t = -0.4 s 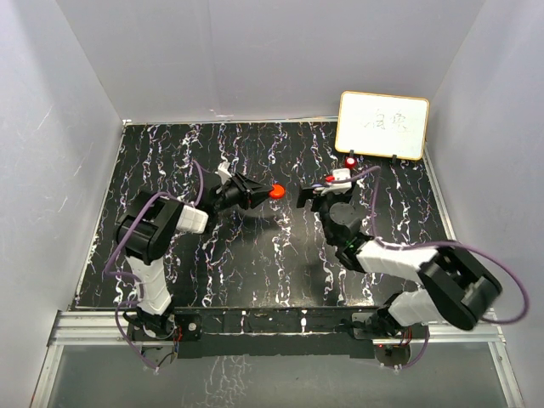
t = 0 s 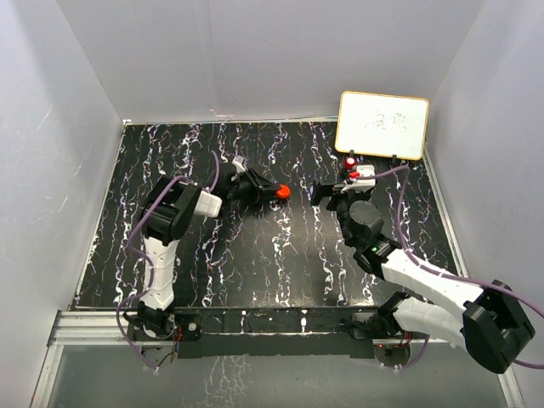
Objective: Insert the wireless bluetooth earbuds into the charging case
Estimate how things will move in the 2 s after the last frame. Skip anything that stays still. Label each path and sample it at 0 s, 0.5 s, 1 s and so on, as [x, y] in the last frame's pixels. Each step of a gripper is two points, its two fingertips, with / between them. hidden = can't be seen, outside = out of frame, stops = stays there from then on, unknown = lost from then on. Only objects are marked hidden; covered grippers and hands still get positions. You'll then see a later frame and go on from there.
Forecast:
red round earbud case: [283, 192] [289, 189] [282, 189] [265, 190] [265, 190]
robot's left gripper: [279, 192]/[281, 188] [285, 189]/[287, 186] [276, 190]/[288, 177] [243, 193]/[264, 182] [222, 203]/[246, 193]
robot's right gripper: [315, 179]/[347, 178] [320, 187]/[351, 185] [329, 211]/[358, 212] stops

